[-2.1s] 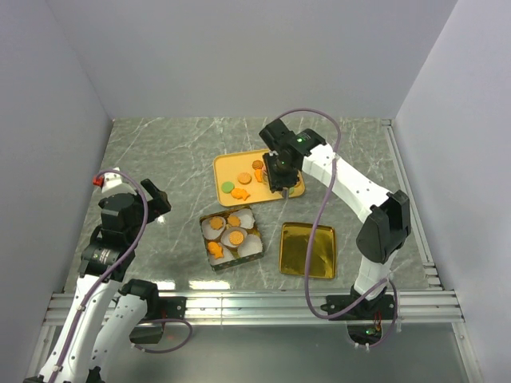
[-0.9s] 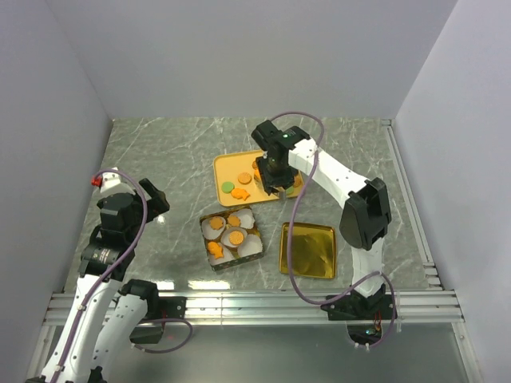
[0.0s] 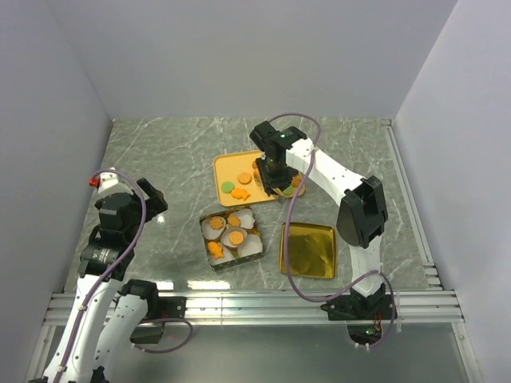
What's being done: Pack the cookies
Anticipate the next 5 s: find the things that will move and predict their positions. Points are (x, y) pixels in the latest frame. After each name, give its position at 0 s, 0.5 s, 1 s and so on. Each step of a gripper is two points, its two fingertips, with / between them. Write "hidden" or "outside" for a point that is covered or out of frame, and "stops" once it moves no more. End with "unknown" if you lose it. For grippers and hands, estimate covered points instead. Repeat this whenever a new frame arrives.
metal tongs: (268, 183) (267, 177) (270, 174) (273, 196) (277, 219) (280, 236) (282, 243) (276, 243) stops
orange fish-shaped cookie: (259, 176) (259, 172) (260, 165) (258, 187) (256, 209) (254, 227) (254, 236) (251, 238) (249, 239) (248, 241) (250, 248)
robot's right gripper: (270, 194)/(279, 192) (268, 186)/(276, 185) (271, 182)/(280, 180) (277, 202)/(286, 200) (282, 232)/(290, 229) (285, 245)/(293, 242) (286, 252)/(294, 248) (280, 251)/(288, 247) stops

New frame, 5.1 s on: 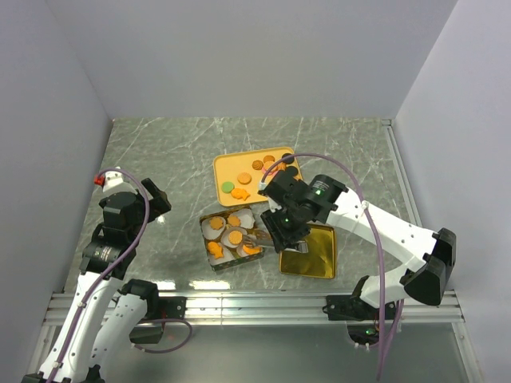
metal tongs: (275, 243) (294, 211) (314, 175) (333, 166) (331, 175) (329, 179) stops
green tin lid with gold interior: (307, 251) (307, 251) (307, 251) (307, 251) (307, 251) (307, 251) (307, 251) (307, 251) (307, 250) (306, 241) (305, 231)
robot's right gripper: (278, 251)/(288, 244) (280, 224)/(292, 220) (312, 182)/(325, 183) (331, 177)/(342, 179) (326, 184)/(337, 187) (317, 190)/(333, 195) (316, 179)/(338, 186) (323, 206)/(344, 215) (326, 229)/(340, 237) (327, 244)/(338, 250) (332, 243)/(332, 243)

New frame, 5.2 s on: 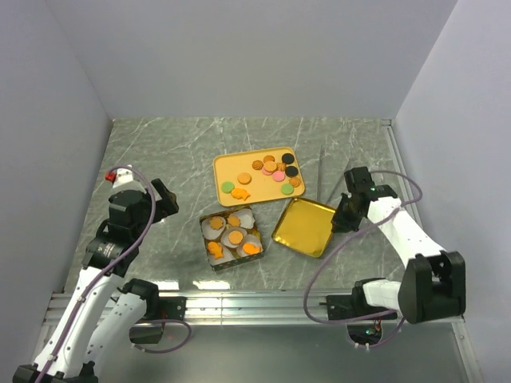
green tin lid with gold interior: (305, 227) (287, 192) (267, 181) (251, 175) (244, 171) (230, 168) (222, 166) (226, 164) (231, 160) (227, 164) (236, 164)
robot's left gripper: (147, 205)/(174, 195) (172, 184)/(197, 178) (203, 177)/(220, 172) (214, 179)/(227, 175) (224, 175)/(225, 174) (207, 171)/(209, 171) (199, 168)/(202, 169) (207, 170)/(210, 172) (211, 164)/(214, 167) (217, 176)/(219, 179) (213, 171)/(235, 194)
robot's right gripper: (333, 230)/(333, 230) (319, 198)/(319, 198) (298, 180)/(298, 180) (284, 178)/(284, 178) (274, 172)/(276, 173) (266, 155)/(283, 165) (240, 132)/(255, 149) (232, 122)/(245, 144) (229, 136)/(240, 153) (234, 150)/(234, 151) (233, 154)/(234, 156)

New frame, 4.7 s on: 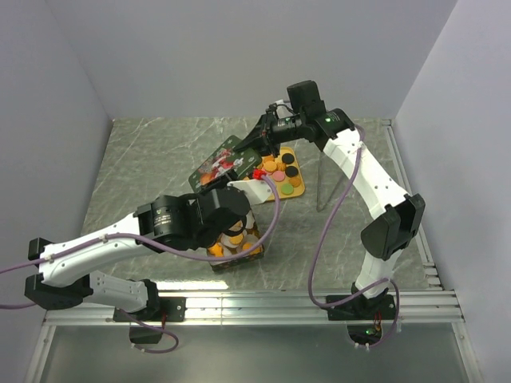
orange fish-shaped cookie: (251, 249) (251, 249) (251, 249) (251, 249) (251, 249) (251, 249) (251, 249) (258, 247) (267, 238) (272, 227) (275, 224)
green tin lid with gold interior: (225, 165) (245, 162) (267, 170) (289, 183) (292, 192) (293, 194) (294, 195) (294, 197) (294, 197) (289, 194) (278, 195)
square cookie tin with paper cups: (232, 238) (232, 238) (232, 238) (232, 238) (232, 238) (232, 238) (232, 238) (241, 233) (250, 225) (255, 215) (258, 212)
yellow tray of cookies: (259, 176) (259, 176) (259, 176) (259, 176) (259, 176) (259, 176) (259, 176) (259, 176) (258, 174) (258, 168) (259, 166)
robot's left gripper: (218, 177)/(226, 187) (212, 172)/(239, 197) (195, 189)/(227, 206) (205, 235)/(226, 238) (205, 241)/(221, 240) (198, 243)/(213, 239) (204, 245)/(211, 244) (214, 236)/(215, 235) (224, 227)/(225, 227) (232, 215)/(232, 215) (220, 206)/(238, 200)
robot's right gripper: (234, 153)/(234, 154) (239, 152)/(240, 153) (273, 152)/(274, 153) (297, 166)/(297, 167) (300, 176)/(300, 177) (300, 178)/(301, 179) (300, 179)/(301, 180) (300, 182)/(301, 182) (301, 181)/(301, 182) (298, 174)/(299, 175) (293, 181)/(294, 182)

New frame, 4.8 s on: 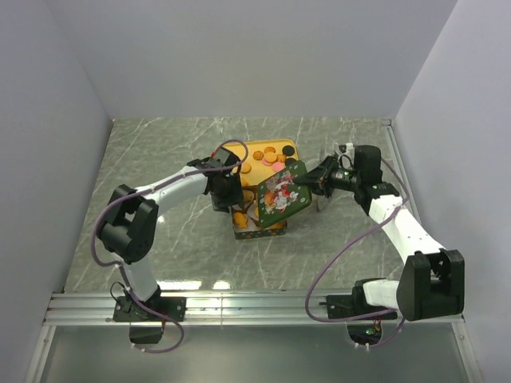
orange fish-shaped cookie: (275, 224) (274, 224) (274, 223) (274, 223) (279, 226) (288, 230) (292, 231) (299, 231) (303, 231) hidden hidden
green tin lid with gold interior: (284, 195) (266, 196) (251, 197) (252, 200) (255, 205) (260, 209) (266, 207) (275, 206) (282, 208) (294, 209) (301, 211)
square cookie tin with paper cups: (258, 212) (258, 212) (259, 212) (259, 212) (263, 213) (272, 216) (276, 216) (284, 216) (290, 216) (295, 216) (301, 217)
robot's left gripper: (229, 211)/(243, 207) (206, 203)/(228, 193) (216, 211)/(233, 203) (223, 216)/(238, 207) (228, 217)/(242, 210) (238, 225)/(251, 219) (243, 218)/(256, 211) (253, 219)/(267, 212) (259, 216)/(272, 208) (268, 209)/(281, 202) (273, 209)/(286, 202)
robot's right gripper: (294, 181)/(295, 181) (281, 181)/(281, 182) (261, 186)/(261, 186) (260, 186)/(261, 187) (262, 194)/(262, 195) (269, 199)/(269, 199) (276, 194)/(277, 195) (284, 196)/(284, 196) (286, 195)/(289, 201) (290, 199)/(299, 212) (304, 204)/(318, 217)

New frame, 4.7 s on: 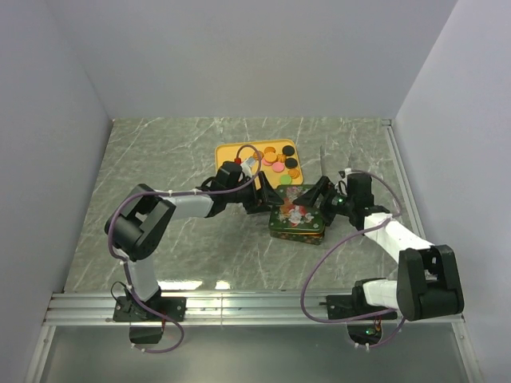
robot's left gripper: (270, 209)/(284, 202) (274, 209)/(287, 202) (277, 207)/(291, 201) (278, 206)/(292, 201) (272, 213)/(287, 208) (271, 213)/(286, 208) (264, 213)/(280, 208) (264, 214)/(280, 209) (264, 215)/(280, 211) stops
robot's right gripper: (295, 201)/(305, 214) (308, 207)/(324, 220) (324, 206)/(344, 219) (345, 224)/(346, 225) (334, 227)/(334, 227) (325, 224)/(325, 224) (316, 219)/(316, 219) (333, 215)/(333, 215) (304, 189)/(304, 189) (290, 202)/(290, 202) (294, 200)/(294, 200)

